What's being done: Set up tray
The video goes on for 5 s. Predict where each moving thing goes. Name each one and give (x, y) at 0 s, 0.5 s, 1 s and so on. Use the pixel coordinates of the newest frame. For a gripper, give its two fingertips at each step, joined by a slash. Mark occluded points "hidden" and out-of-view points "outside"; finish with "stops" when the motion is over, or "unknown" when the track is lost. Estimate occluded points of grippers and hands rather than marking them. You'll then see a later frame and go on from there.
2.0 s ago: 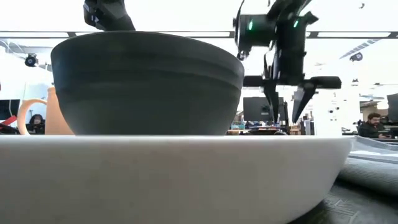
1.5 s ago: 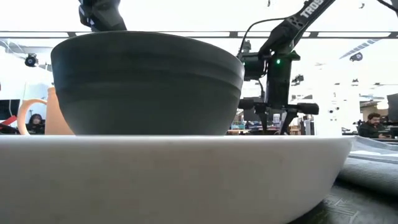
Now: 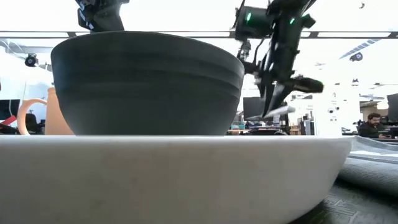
table knife: (271, 113) (346, 114) hidden hidden hidden hidden hidden hidden hidden hidden hidden
teal-handled utensil: hidden hidden hidden hidden hidden hidden hidden hidden (300, 133) (338, 131) (369, 130)
robot's right gripper: (265, 118)/(266, 118) (320, 116)/(323, 117) (365, 130)/(368, 131) (380, 168)/(385, 169) (357, 109)/(389, 118) (309, 109)/(330, 110) (292, 136)/(308, 139) (293, 153)/(303, 153) (295, 141)/(298, 141) (332, 100)/(337, 102) (377, 145)/(389, 149)

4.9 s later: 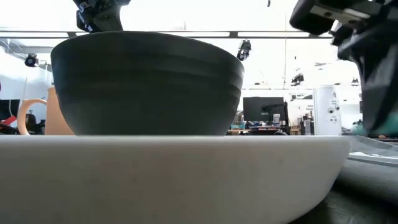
teal-handled utensil: (368, 130) (375, 132) (381, 133) (384, 147) (384, 150) stops
robot's left gripper: (123, 49)/(127, 45) (122, 50)/(127, 45) (121, 53)/(125, 49) (121, 53)/(125, 49) (122, 51)/(126, 46) (124, 47)/(128, 39) (131, 12)/outside outside outside (127, 6)/outside (113, 29)/(108, 15)
robot's right gripper: (373, 129)/(385, 133) (377, 127)/(388, 130) outside outside outside (332, 14)/(352, 26) outside outside (302, 11)/(298, 27) (316, 19)/(309, 34) (306, 41)/(304, 52)

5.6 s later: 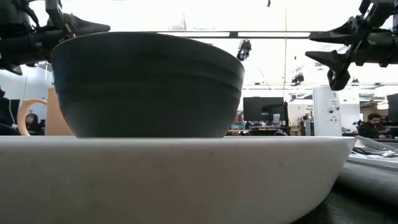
robot's left gripper: (118, 45)/(115, 33) (115, 45)/(111, 33) (100, 16)/(91, 2) (93, 7)/outside (100, 57)/(92, 42) (101, 75)/(95, 62) (99, 95)/(94, 83) (96, 109)/(92, 98) (95, 113)/(91, 102) stops

